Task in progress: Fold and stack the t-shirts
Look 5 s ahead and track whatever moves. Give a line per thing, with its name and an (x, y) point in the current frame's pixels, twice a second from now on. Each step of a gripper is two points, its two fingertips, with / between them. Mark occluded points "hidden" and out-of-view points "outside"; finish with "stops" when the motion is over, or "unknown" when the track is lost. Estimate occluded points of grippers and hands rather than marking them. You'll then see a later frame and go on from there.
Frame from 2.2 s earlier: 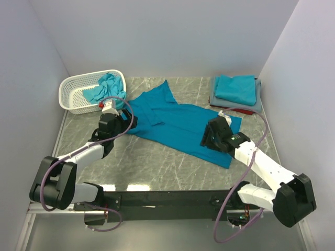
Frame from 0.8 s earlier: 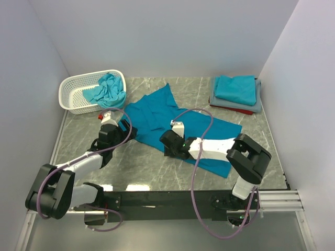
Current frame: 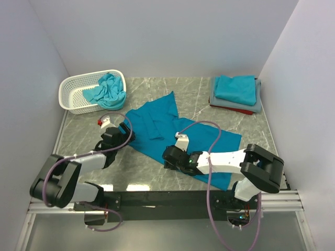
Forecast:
robot's left gripper: (121, 139)/(133, 132) (119, 138)/(131, 130) (120, 134)/(131, 127) (123, 140)/(135, 132) (122, 137)/(133, 130) (121, 137)/(132, 130) (119, 137)/(131, 130) (119, 138)/(131, 130) (118, 139)/(130, 131) (121, 134)/(134, 127) (144, 130)/(157, 127)
robot's right gripper: (166, 163)/(175, 163) (176, 168)/(186, 168) (161, 150)/(169, 148) (156, 145)/(162, 143) (154, 144)/(159, 142) (158, 143)/(158, 143) (165, 136)/(165, 136) (171, 132)/(171, 132) (173, 136)/(173, 136) (175, 131)/(182, 132) (193, 143)/(202, 145)

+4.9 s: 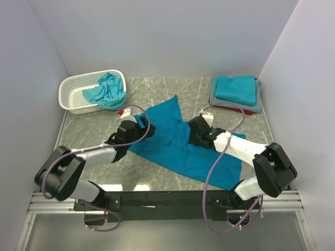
dark teal t-shirt: (184, 145) (184, 145) (180, 143) (176, 142) stops
robot's left gripper: (142, 131)/(155, 127) (142, 136)/(155, 132) (135, 143)/(147, 138) (136, 136)/(150, 131) (150, 107)/(165, 105) (145, 104)/(159, 101) (143, 102)/(157, 100) (145, 100)/(158, 97) (149, 99)/(160, 96) (153, 97)/(162, 95) (156, 97)/(159, 96)
robot's right gripper: (191, 140)/(200, 142) (193, 143)/(201, 145) (192, 136)/(200, 139) (204, 130)/(212, 133) (234, 119)/(241, 123) (237, 124)/(242, 128) (237, 124)/(241, 127) (239, 125)/(239, 125) stops

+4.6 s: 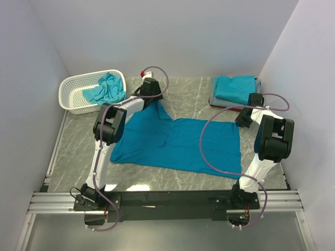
dark teal t-shirt: (176, 142) (176, 142) (176, 142) (176, 136) (176, 134) (176, 138) (176, 142) stops
robot's left gripper: (154, 97)/(162, 95) (157, 97)/(159, 96) (158, 97)/(158, 97) (156, 84)/(156, 84) (146, 91)/(146, 91) (139, 108)/(139, 108) (134, 114)/(134, 114) (131, 120)/(132, 119) (125, 126)/(133, 122) (129, 134)/(138, 131) (128, 134)/(136, 130)
robot's right gripper: (237, 125)/(237, 125) (237, 125)/(237, 125) (236, 124)/(236, 124) (238, 118)/(238, 118) (242, 114)/(242, 114) (243, 128)/(243, 128) (245, 134)/(245, 134) (246, 139)/(248, 140) (239, 135)/(245, 139) (185, 140)/(190, 141) (151, 138)/(156, 138)

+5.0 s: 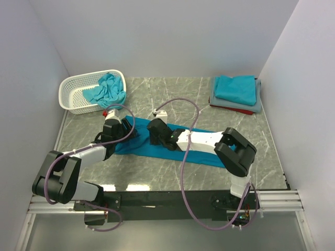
dark teal t-shirt: (176, 143) (176, 143) (176, 143) (176, 143) (176, 143) (176, 143) (176, 143) (176, 143) (176, 143) (177, 143) (184, 139)
robot's left gripper: (128, 134)/(136, 130) (127, 133)/(136, 130) (127, 133)/(136, 130) (127, 138)/(134, 135) (128, 143)/(133, 140) (133, 143)/(135, 142) (133, 140)/(133, 140) (130, 145)/(136, 142) (133, 143)/(141, 140) (138, 136)/(147, 132) (148, 122)/(157, 119)
robot's right gripper: (151, 138)/(156, 138) (151, 143)/(155, 142) (152, 142)/(154, 142) (156, 141)/(156, 141) (159, 145)/(159, 145) (159, 145)/(159, 145) (159, 145)/(159, 145) (158, 147)/(161, 146) (176, 142)/(184, 141) (196, 138)/(203, 139) (195, 139)/(202, 141)

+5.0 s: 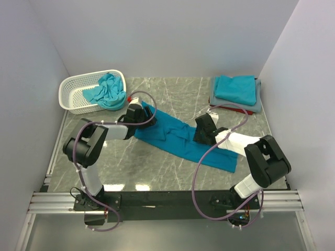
dark teal t-shirt: (184, 139) (181, 141) (179, 143) (178, 142) (176, 141) (168, 134) (163, 132) stops
robot's left gripper: (147, 123)/(156, 120) (155, 109)/(165, 107) (164, 106)/(174, 106) (160, 105)/(171, 104) (156, 107)/(167, 105) (161, 99)/(171, 97) (162, 98)/(172, 97) (149, 119)/(162, 118) (139, 159)/(153, 156) (136, 169)/(149, 166) (138, 173)/(145, 171)
robot's right gripper: (195, 139)/(202, 141) (187, 151)/(193, 152) (187, 156)/(194, 157) (191, 171)/(198, 172) (186, 174)/(193, 174) (159, 168)/(166, 168) (158, 162)/(165, 161) (178, 175)/(185, 175) (176, 183)/(183, 182) stops

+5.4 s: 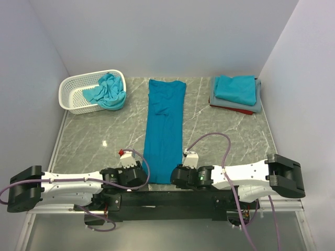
dark teal t-shirt: (164, 132) (164, 132) (165, 132) (166, 132) (166, 129) (166, 121) (166, 115) (165, 111) stops
robot's left gripper: (141, 177)/(146, 175) (143, 177)/(144, 177) (144, 177)/(144, 177) (147, 178)/(147, 178) (149, 164)/(149, 164) (146, 145)/(146, 145) (149, 128)/(149, 128) (149, 118)/(149, 118) (142, 114)/(152, 110) (139, 120)/(150, 117) (136, 131)/(146, 128)
robot's right gripper: (177, 181)/(183, 181) (179, 182)/(182, 182) (183, 182)/(183, 182) (185, 182)/(185, 182) (184, 169)/(184, 169) (183, 148)/(183, 148) (183, 130)/(183, 130) (182, 119)/(182, 119) (179, 113)/(185, 114) (182, 123)/(188, 125) (179, 137)/(185, 138)

